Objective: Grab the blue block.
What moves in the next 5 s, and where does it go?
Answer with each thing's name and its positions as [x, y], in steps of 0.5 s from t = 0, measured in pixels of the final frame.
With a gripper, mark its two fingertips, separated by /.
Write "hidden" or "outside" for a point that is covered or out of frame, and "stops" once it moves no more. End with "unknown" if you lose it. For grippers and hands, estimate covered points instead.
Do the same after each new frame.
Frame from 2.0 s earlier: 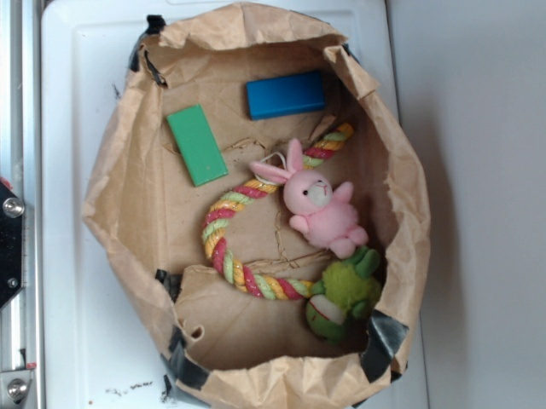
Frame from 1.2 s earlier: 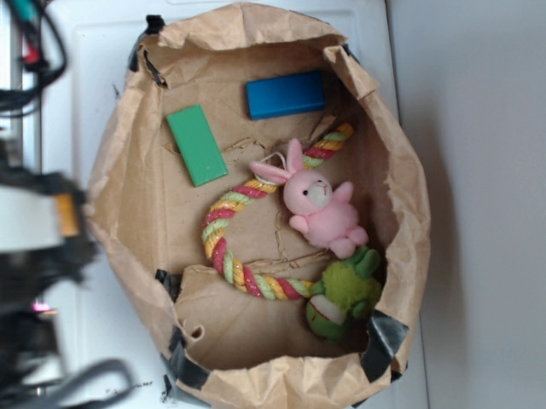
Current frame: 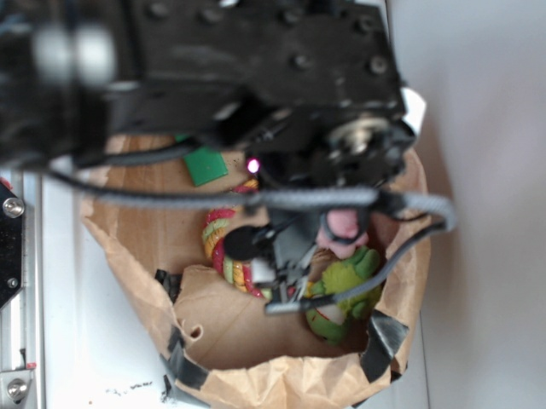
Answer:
robot gripper: [286, 256]/[320, 145] [265, 231]/[291, 116] [241, 217]/[264, 102] [244, 212]/[264, 101] [244, 211]/[264, 101] [261, 212]/[280, 106] [289, 213]/[307, 115] [274, 192]/[291, 94] [259, 175]/[276, 77] [266, 159]/[279, 68] [276, 155]/[281, 66]

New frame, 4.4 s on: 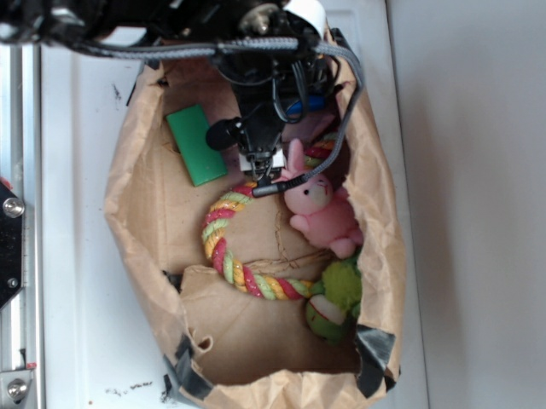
blue block: [285, 95] [286, 95] [287, 95] [287, 95] [287, 95] [287, 95] [288, 95] [288, 95] [288, 96] [288, 96] [271, 99]
robot gripper: [264, 160]/[279, 68] [274, 156]/[281, 66] [284, 151]/[283, 65] [287, 146]/[282, 63] [285, 141]/[281, 61] [285, 136]/[281, 60] [292, 131]/[286, 65] [296, 130]/[291, 72] [291, 124]/[291, 77] [286, 121]/[289, 78] [270, 123]/[273, 80]

